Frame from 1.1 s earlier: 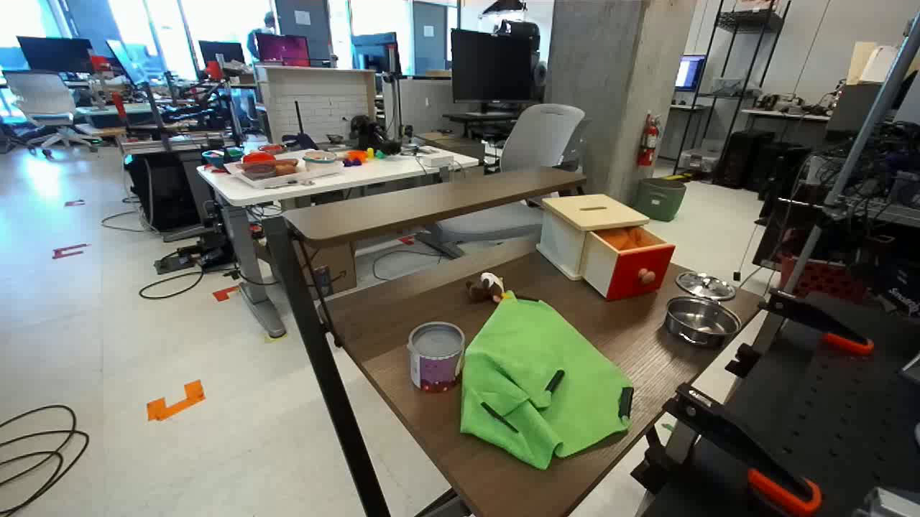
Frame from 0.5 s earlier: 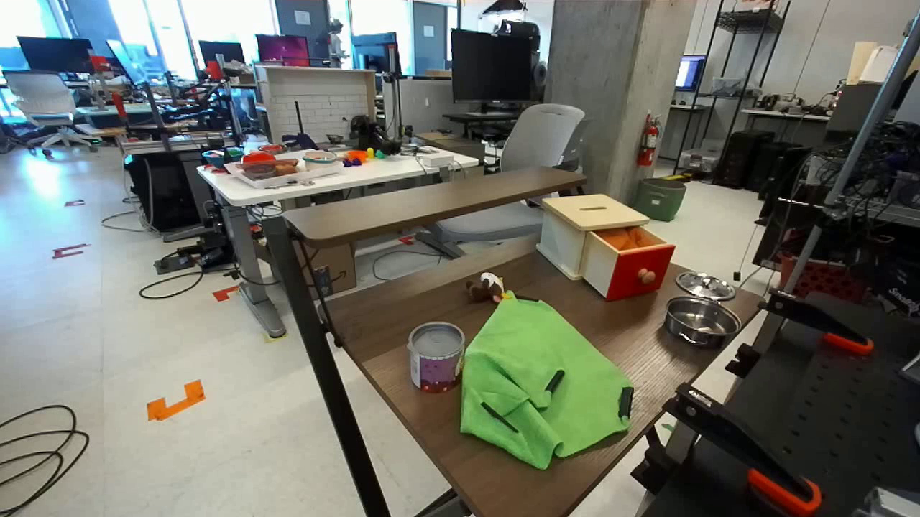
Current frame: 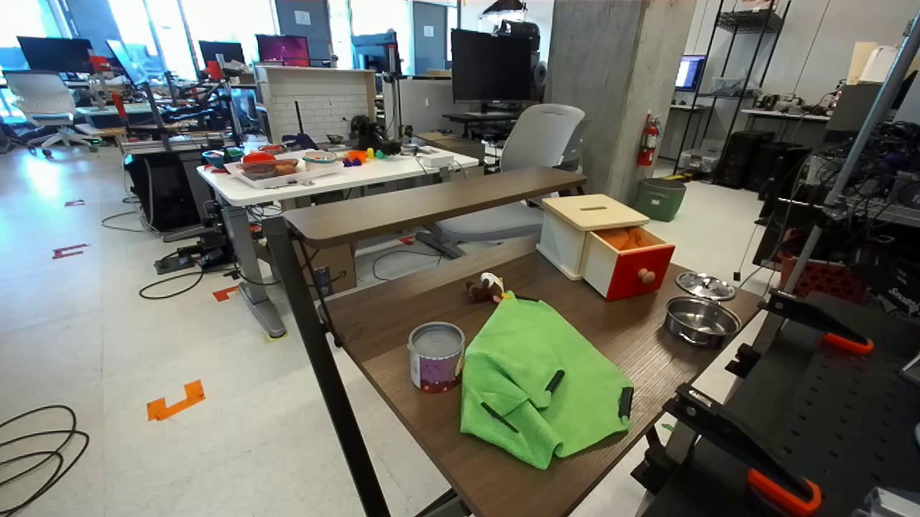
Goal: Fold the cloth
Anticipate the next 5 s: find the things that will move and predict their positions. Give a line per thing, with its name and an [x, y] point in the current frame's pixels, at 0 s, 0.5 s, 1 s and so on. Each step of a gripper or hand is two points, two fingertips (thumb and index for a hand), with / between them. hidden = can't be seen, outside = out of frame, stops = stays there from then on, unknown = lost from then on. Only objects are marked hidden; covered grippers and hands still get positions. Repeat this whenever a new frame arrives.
human hand: outside outside outside outside outside outside [897, 208]/[877, 214] [851, 231]/[828, 234] outside outside outside
gripper: outside outside outside outside outside [856, 52]/[837, 69] [743, 155]/[721, 178] [665, 197]/[639, 219] [608, 224]/[583, 249] [582, 258]/[557, 287] [564, 274]/[539, 304]

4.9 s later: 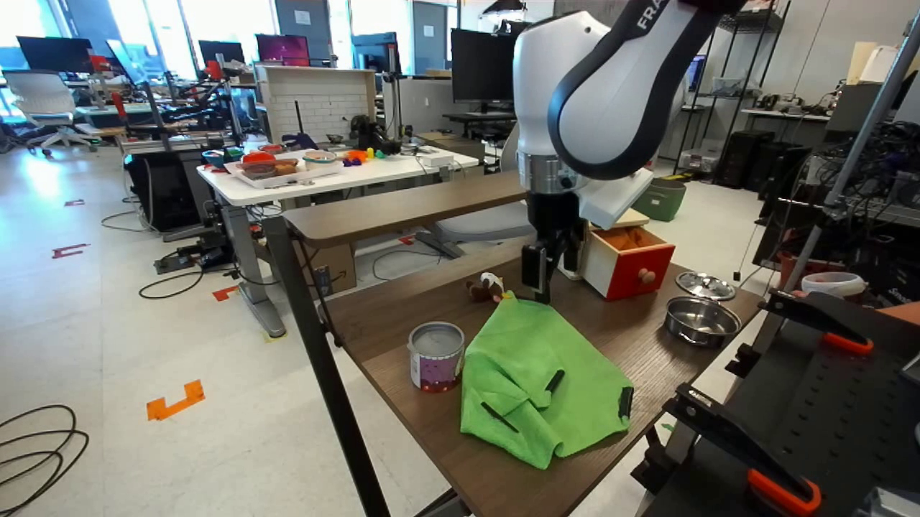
green cloth: [539, 383] [539, 380] [539, 375] [540, 366] [548, 327] [554, 307] [559, 302] [570, 328] [575, 339] stops
brown and white plush toy: [486, 289] [486, 287] [486, 285] [486, 283] [496, 279] stops
human hand: outside outside outside [848, 236]/[824, 240] [886, 182]/[864, 188] [899, 213]/[878, 221] [900, 271]/[880, 280] outside [906, 302]/[885, 310] outside outside
gripper: [570, 270]/[544, 300] [552, 281]/[528, 309] [540, 294]/[529, 307] [532, 295]/[531, 296] [539, 250]/[538, 251] [558, 189]/[557, 190] [574, 257]/[573, 258] [592, 346]/[592, 348] [599, 369]/[599, 383] [586, 312]/[581, 352] [598, 238]/[591, 281]

